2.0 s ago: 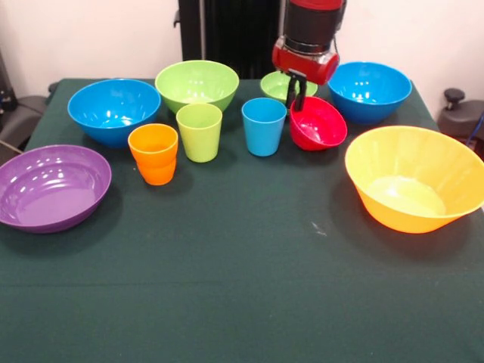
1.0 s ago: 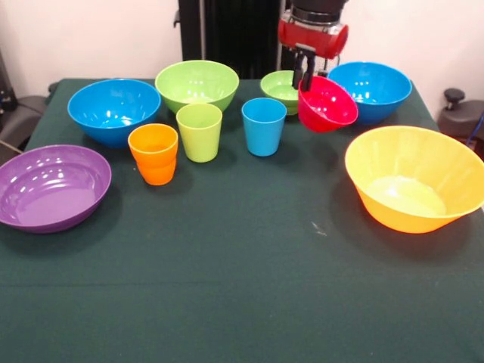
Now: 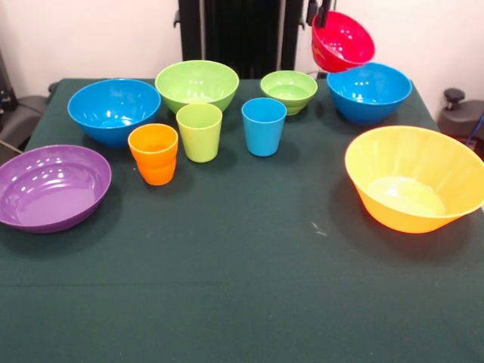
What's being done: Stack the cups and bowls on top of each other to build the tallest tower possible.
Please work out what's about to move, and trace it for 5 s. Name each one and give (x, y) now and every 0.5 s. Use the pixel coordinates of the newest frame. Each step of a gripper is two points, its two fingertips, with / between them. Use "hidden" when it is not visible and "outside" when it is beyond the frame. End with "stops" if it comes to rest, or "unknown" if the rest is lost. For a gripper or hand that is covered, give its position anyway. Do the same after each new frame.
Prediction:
small red bowl: (343, 42) (333, 76) (308, 107) (279, 146) (265, 185) (266, 205) (262, 215) (263, 218) (262, 219) (258, 217) (254, 214)
gripper: (316, 27)/(316, 27) (306, 56)/(306, 56) (279, 88)/(279, 88) (246, 131)/(246, 131) (237, 172)/(237, 172) (233, 197)/(233, 197) (228, 211)/(228, 211) (229, 212)/(229, 212) (237, 216)/(225, 211) (248, 220)/(225, 210) (256, 198)/(234, 188)

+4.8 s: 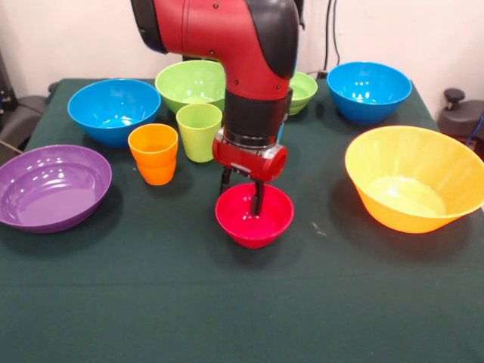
gripper: (251, 212)/(229, 203) (267, 170)/(244, 161) (296, 142)/(272, 133) (354, 118)/(329, 110) (361, 118)/(337, 111) (351, 147)/(329, 139) (356, 145)/(338, 133) (364, 101)/(346, 91) (383, 86)/(364, 76) (394, 106)/(375, 95) (378, 128)/(361, 116)

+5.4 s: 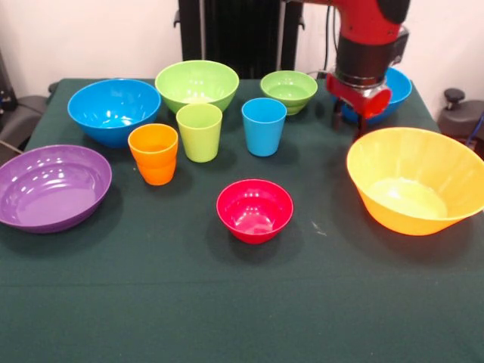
gripper: (350, 145)/(335, 133) (341, 146)/(326, 134) (362, 125)/(345, 112) (372, 102)/(354, 89) (383, 131)/(362, 118) (395, 161)/(373, 148) (378, 166)/(358, 152) (368, 159)/(349, 144) (364, 153)/(345, 138) (361, 160)/(343, 146) (354, 171)/(337, 157)

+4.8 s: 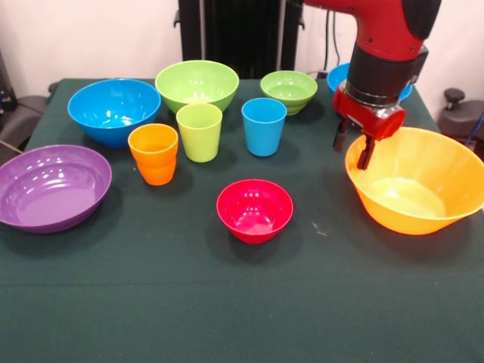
large orange bowl: (417, 180) (417, 182) (410, 178) (403, 174) (408, 187) (411, 187) (411, 181) (412, 175) (397, 178) (381, 183) (380, 182)
gripper: (356, 168)/(338, 154) (358, 173)/(341, 159) (360, 172)/(340, 161) (361, 175)/(336, 169) (372, 175)/(346, 171) (384, 163)/(358, 160) (378, 162)/(353, 158) (383, 162)/(361, 153) (396, 161)/(376, 149) (365, 164)/(348, 151) (334, 163)/(322, 151)

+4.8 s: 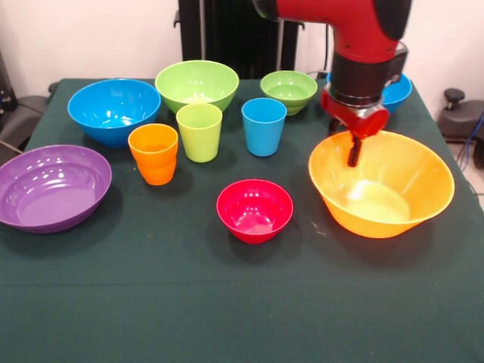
small red bowl: (255, 211) (255, 211) (255, 211) (255, 211) (255, 211) (255, 211) (255, 211) (255, 211) (251, 213) (247, 217) (243, 221)
large orange bowl: (381, 183) (378, 180) (377, 178) (381, 173) (381, 165) (367, 147) (365, 124) (343, 128) (311, 135) (299, 138) (298, 132)
gripper: (343, 165)/(328, 151) (329, 157)/(326, 154) (330, 156)/(327, 153) (338, 147)/(336, 145) (340, 130)/(340, 130) (327, 111)/(327, 111) (329, 85)/(329, 85) (308, 91)/(308, 91) (266, 103)/(266, 103) (259, 106)/(259, 106) (265, 95)/(265, 95)

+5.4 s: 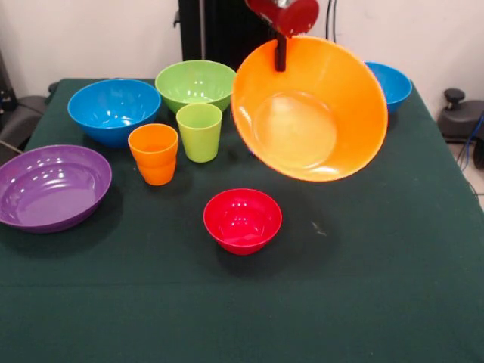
small red bowl: (243, 221) (243, 221) (243, 221) (243, 221) (243, 221) (244, 222) hidden hidden (252, 231) stops
large orange bowl: (309, 108) (306, 117) (292, 139) (253, 157) (242, 171) (248, 209) (257, 234) (267, 216) (282, 176) stops
gripper: (277, 66)/(277, 66) (272, 80)/(272, 80) (250, 102)/(250, 102) (221, 116)/(221, 116) (204, 141)/(204, 141) (211, 179)/(211, 179) (234, 194)/(234, 194) (240, 164)/(240, 164) (247, 138)/(247, 138) (248, 146)/(248, 146) (240, 151)/(240, 151)

